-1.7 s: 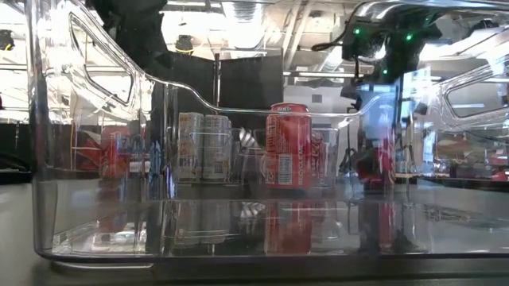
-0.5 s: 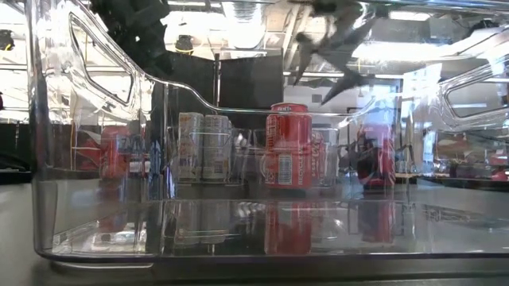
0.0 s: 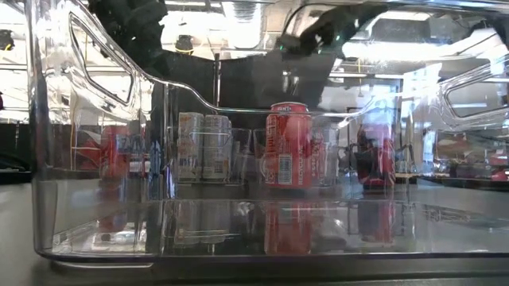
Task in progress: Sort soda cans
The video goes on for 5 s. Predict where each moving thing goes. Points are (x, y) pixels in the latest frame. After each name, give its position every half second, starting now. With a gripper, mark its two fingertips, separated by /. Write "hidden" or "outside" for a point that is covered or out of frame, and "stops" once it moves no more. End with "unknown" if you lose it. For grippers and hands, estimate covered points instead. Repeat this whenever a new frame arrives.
red and black soda can: (286, 165) (286, 165) (286, 165) (288, 165) (291, 163) (292, 160) (282, 100) (265, 44) (261, 32) (261, 28) (261, 25)
robot's left gripper: (158, 80)/(170, 73) (154, 81)/(165, 76) (155, 81)/(166, 76) (153, 82)/(165, 76) (153, 83)/(164, 78) (153, 83)/(164, 78) (166, 76)/(174, 70) (206, 48)/(210, 12) (223, 32)/outside (250, 37)/outside (250, 31)/outside
robot's right gripper: (274, 136)/(302, 147) (263, 148)/(290, 160) (267, 153)/(294, 164) (276, 164)/(306, 171) (276, 162)/(307, 170) (276, 166)/(301, 172) (270, 92)/(287, 104) (262, 25)/(268, 47) (264, 7)/(265, 32) (270, 5)/(268, 31) (267, 1)/(265, 27)

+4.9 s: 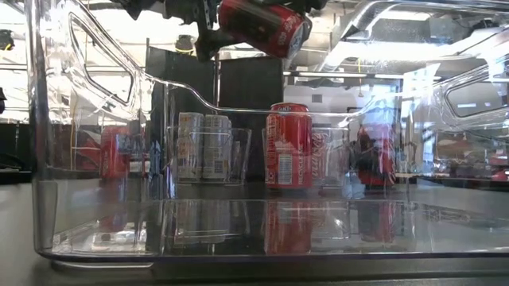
red and black soda can: (261, 26) (260, 21) (254, 7) hidden hidden hidden hidden hidden (292, 26) (299, 80) (294, 126)
robot's left gripper: (250, 31)/outside (251, 26)/outside (244, 8)/outside outside outside outside outside (234, 17)/outside (199, 50)/(214, 17) (194, 68)/(212, 38) (192, 70)/(211, 39)
robot's right gripper: (268, 2)/(266, 28) outside/(265, 27) outside/(284, 13) outside outside outside outside outside/(286, 1) outside/(303, 21) (308, 73)/(314, 85) (293, 118)/(303, 121)

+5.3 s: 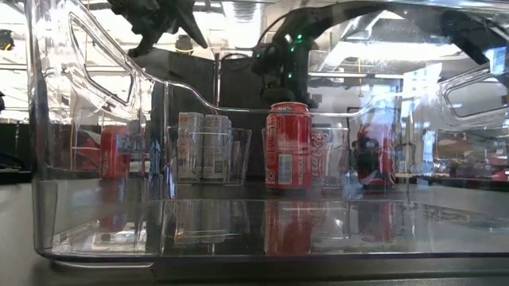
red and black soda can: (375, 156) (375, 156) (375, 156) (375, 156) (375, 156) (375, 156) (376, 155) (378, 143) (356, 105) (329, 113) (312, 146)
robot's right gripper: (289, 137)/(299, 138) (279, 140)/(291, 140) (280, 121)/(295, 124) (334, 68)/(348, 77) (367, 86)/(383, 95) (369, 121)/(387, 127) (367, 142)/(382, 144) (386, 131)/(394, 129) (345, 77)/(355, 79) (320, 107)/(329, 107) (305, 135)/(315, 134)

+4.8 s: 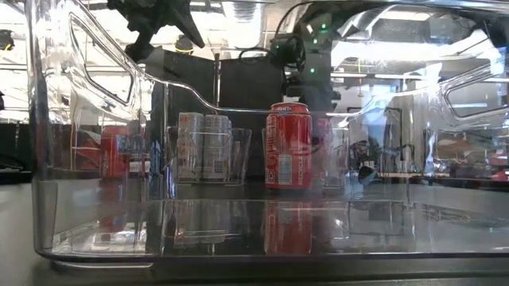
red and black soda can: (288, 155) (285, 155) (283, 155) (283, 155) (283, 155) (283, 155) (280, 155) (270, 155) (266, 154) (266, 154) (262, 155)
red and black soda can: (314, 143) (309, 150) (305, 155) (305, 155) (305, 155) (305, 155) (301, 155) (298, 155) (296, 155) (296, 155) (290, 155)
clear plastic bin: (305, 157) (300, 157) (296, 157) (296, 157) (296, 157) (296, 157) (294, 157) (293, 157) (290, 157) (290, 157) (284, 157)
robot's left gripper: (184, 72)/(202, 44) (183, 72)/(201, 44) (183, 72)/(201, 44) (181, 74)/(199, 47) (179, 76)/(197, 50) (166, 79)/(185, 53) (161, 82)/(180, 57) (161, 83)/(181, 59) (162, 84)/(181, 61) (171, 68)/(185, 37) (171, 68)/(186, 39)
robot's right gripper: (310, 133)/(320, 131) (302, 135)/(316, 135) (295, 101)/(310, 106) (325, 91)/(336, 99) (340, 109)/(344, 110) (348, 154)/(348, 154) (323, 166)/(323, 166) (311, 161)/(311, 161) (306, 159)/(306, 159) (341, 150)/(341, 150) (328, 151)/(328, 151)

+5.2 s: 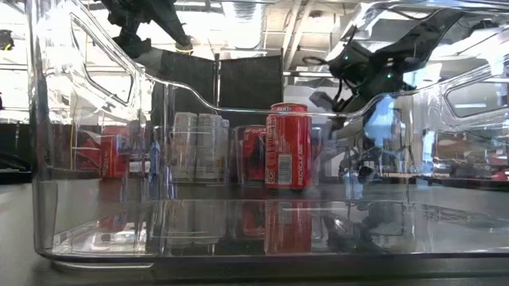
red Fanta can: (289, 146) (289, 146) (289, 146) (289, 146) (289, 146) (284, 145) hidden hidden hidden (216, 107) (219, 111)
robot's left gripper: (170, 69)/(186, 40) (171, 67)/(186, 37) (251, 45)/(259, 18) (284, 96)/(299, 71) (287, 123)/(305, 103) (286, 116)/(298, 102) (275, 12)/outside outside outside (240, 35)/outside (218, 70)/(256, 37)
robot's right gripper: (318, 159)/(318, 159) (317, 146)/(317, 146) (350, 72)/(353, 77) (366, 27)/(373, 60) (369, 31)/(378, 66) (368, 31)/(378, 66) (370, 30)/(378, 65) (385, 23)/(390, 63) outside/(393, 9) outside/(409, 8) outside/(410, 19)

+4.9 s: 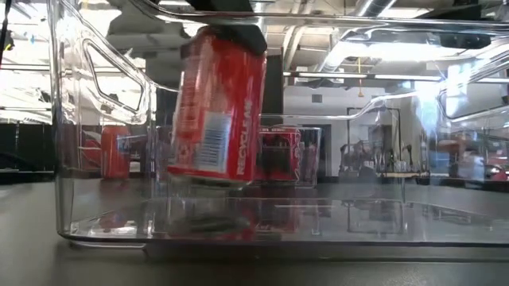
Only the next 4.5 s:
red Fanta can: (218, 109) (224, 122) stops
robot's left gripper: (218, 62)/(252, 29) (222, 78)/(261, 50) (204, 56)/(241, 16) outside outside outside outside outside outside outside
robot's right gripper: outside/(411, 19) outside/(412, 17) outside/(473, 45) outside outside outside outside outside outside outside

